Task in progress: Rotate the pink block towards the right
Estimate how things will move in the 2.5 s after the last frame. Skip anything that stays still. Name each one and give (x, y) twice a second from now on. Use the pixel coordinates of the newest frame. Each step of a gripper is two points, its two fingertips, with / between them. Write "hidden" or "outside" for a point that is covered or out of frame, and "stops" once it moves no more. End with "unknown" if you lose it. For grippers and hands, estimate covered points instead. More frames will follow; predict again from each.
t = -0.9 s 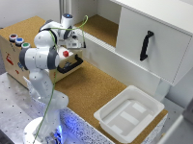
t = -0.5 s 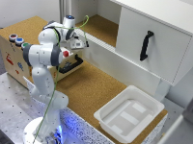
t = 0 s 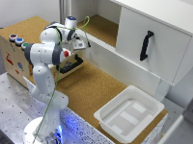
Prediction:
gripper: (73, 50)/(63, 52) (71, 50)/(65, 51) (70, 50)/(66, 50) (69, 50)/(65, 49) (68, 51)/(64, 49) (68, 52)/(65, 50)

